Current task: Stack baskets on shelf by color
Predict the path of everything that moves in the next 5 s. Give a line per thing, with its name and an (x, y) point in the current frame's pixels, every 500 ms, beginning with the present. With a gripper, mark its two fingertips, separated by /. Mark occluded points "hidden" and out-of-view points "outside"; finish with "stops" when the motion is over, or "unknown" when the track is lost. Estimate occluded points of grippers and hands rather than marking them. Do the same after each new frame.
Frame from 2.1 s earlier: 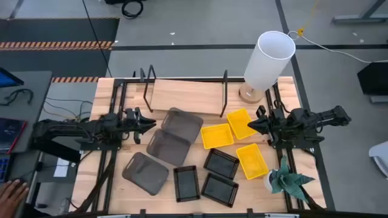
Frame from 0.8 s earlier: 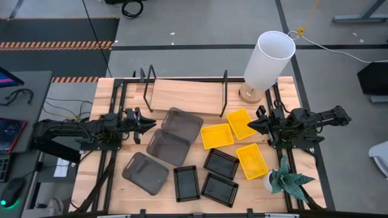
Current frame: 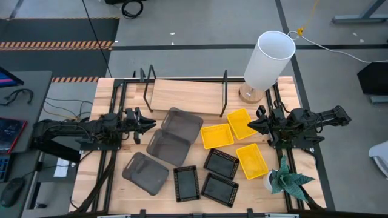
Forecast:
robot's right gripper: (247, 125)/(247, 124) (247, 125)/(247, 124) (247, 125)/(247, 124) (253, 116)/(253, 115) (255, 105)/(255, 104) (251, 105)/(251, 104) (236, 118)/(236, 117) (235, 134)/(236, 130) (240, 144)/(240, 140) (241, 149)/(240, 145) (243, 152)/(242, 147)

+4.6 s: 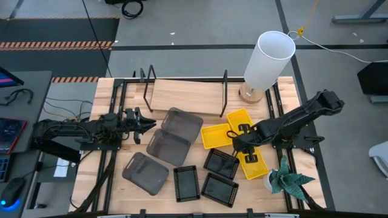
yellow basket: (252, 161) (252, 161) (252, 155) (252, 147) (252, 140) (250, 132) (247, 123) (247, 129) stops
yellow basket: (242, 124) (242, 124) (242, 124) (242, 124) (242, 124) (242, 124) (242, 124) (245, 130) (247, 132) stops
robot's right gripper: (241, 150)/(241, 146) (244, 152)/(243, 147) (245, 150)/(245, 150) (247, 147)/(247, 147) (246, 127)/(246, 127) (241, 110)/(241, 110) (242, 110)/(242, 110) (243, 119)/(243, 117) (244, 117)/(244, 110) (239, 115)/(239, 109) (237, 117)/(237, 111)

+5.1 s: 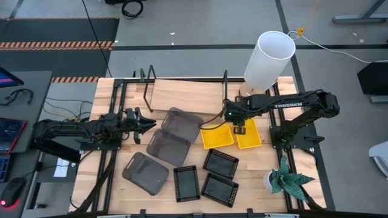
yellow basket: (217, 136) (217, 136) (217, 136) (217, 136) (220, 131) (227, 126) (246, 127) (248, 129) (246, 131) (244, 133) (242, 134)
robot's right gripper: (233, 122)/(234, 116) (226, 132)/(226, 126) (225, 146)/(223, 140) (224, 147)/(222, 142) (226, 141)/(226, 140) (231, 138)/(231, 138) (248, 138)/(249, 137) (243, 141)/(244, 141) (239, 142)/(240, 142) (239, 144)/(240, 143) (238, 147)/(240, 145)

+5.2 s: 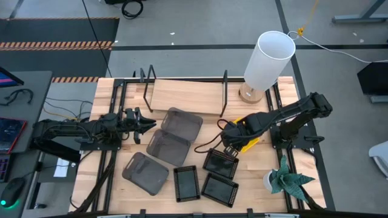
robot's right gripper: (234, 146)/(236, 143) (223, 156)/(224, 153) (212, 175)/(213, 171) (213, 194)/(213, 189) (214, 205)/(214, 200) (215, 205)/(216, 195) (216, 208)/(217, 196) (217, 209)/(218, 197) (227, 206)/(227, 193) (233, 203)/(231, 190) (237, 200)/(233, 188)

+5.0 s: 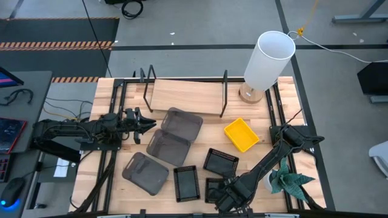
black mesh basket: (221, 191) (221, 191) (221, 191) (221, 191) (221, 191) (221, 191) (222, 190) (221, 179) (221, 162) stops
robot's right gripper: (237, 200)/(233, 188) (235, 195)/(229, 186) (238, 194)/(232, 185) (244, 198)/(237, 190) (243, 193)/(235, 190) (238, 193)/(232, 192) (237, 194)/(236, 194) (234, 183)/(233, 183) (235, 168)/(235, 168) (237, 168)/(236, 168) (236, 166)/(233, 165)

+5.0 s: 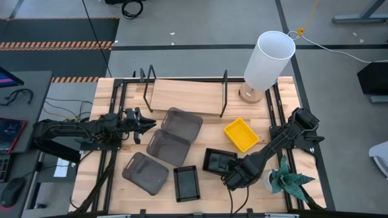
black mesh basket: (187, 183) (187, 183) (187, 183) (187, 183) (187, 183) (187, 183) (187, 184) (193, 181) (204, 171) (216, 162) (223, 158)
robot's right gripper: (236, 166)/(233, 165) (235, 167)/(232, 166) (235, 171)/(230, 168) (203, 184)/(200, 178) (191, 178)/(189, 171) (189, 173)/(188, 163) (190, 170)/(189, 166) (191, 169)/(191, 168) (190, 163)/(190, 163) (207, 148)/(207, 148) (219, 148)/(219, 148)

